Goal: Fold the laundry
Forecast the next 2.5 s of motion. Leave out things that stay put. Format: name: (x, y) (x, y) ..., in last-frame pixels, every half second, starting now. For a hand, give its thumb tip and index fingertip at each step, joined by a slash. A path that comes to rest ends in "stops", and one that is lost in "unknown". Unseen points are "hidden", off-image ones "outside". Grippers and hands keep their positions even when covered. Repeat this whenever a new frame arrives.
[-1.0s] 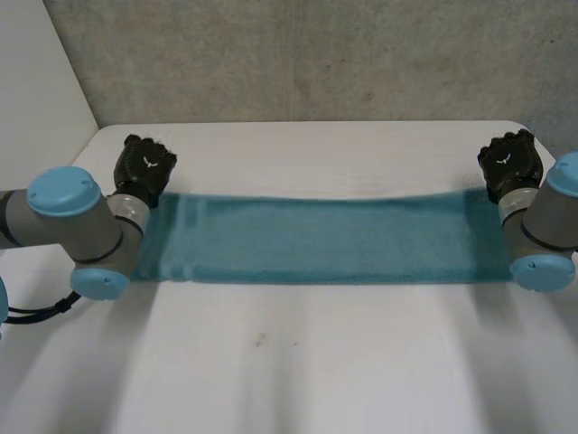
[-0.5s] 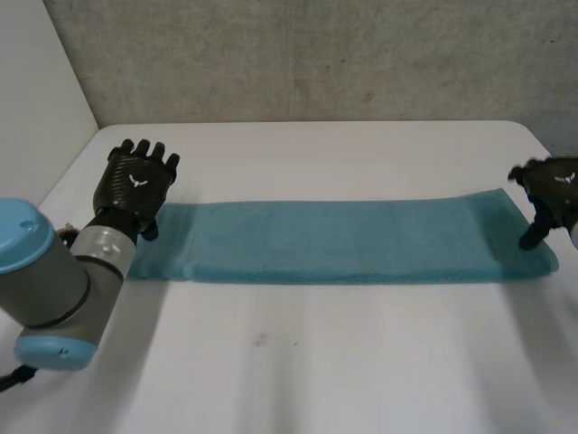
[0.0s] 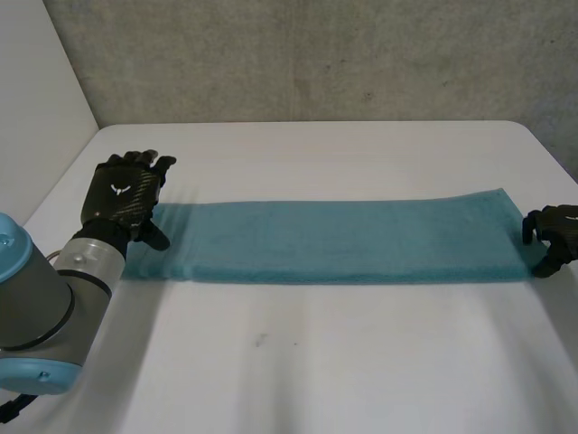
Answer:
teal towel: (338, 240) (397, 247) (352, 248) (317, 249) (319, 250) (275, 251)
left robot hand: (165, 246)/(173, 160) (165, 250)/(173, 165) (154, 239)/(159, 152) (158, 234)/(164, 146) (223, 254)/(246, 172) (181, 247)/(196, 161)
right robot hand: (536, 274)/(527, 241) outside outside (231, 265)/(216, 245) (384, 269)/(380, 243) (246, 265)/(233, 246)

